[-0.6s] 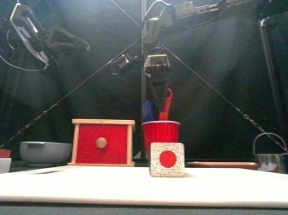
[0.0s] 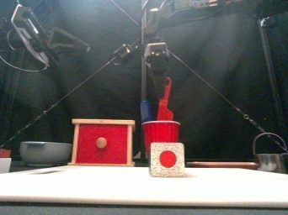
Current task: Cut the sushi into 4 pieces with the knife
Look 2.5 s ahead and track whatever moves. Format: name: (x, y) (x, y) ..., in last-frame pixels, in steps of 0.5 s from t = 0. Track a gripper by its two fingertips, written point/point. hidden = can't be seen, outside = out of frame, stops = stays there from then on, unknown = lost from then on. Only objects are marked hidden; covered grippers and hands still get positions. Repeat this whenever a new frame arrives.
red plastic knife: (165, 110) (162, 81) (159, 51) (152, 50) (154, 55) (155, 57)
robot's left gripper: (87, 47)/(87, 46) (87, 47)/(87, 46) (89, 40)/(87, 36) (96, 43)/(91, 26) (116, 52)/(115, 36) (128, 63)/(130, 50)
robot's right gripper: (158, 101)/(158, 101) (165, 56)/(166, 56) (172, 31)/(172, 32) (177, 33)/(176, 34) (180, 41)/(180, 42) (181, 43)/(181, 44)

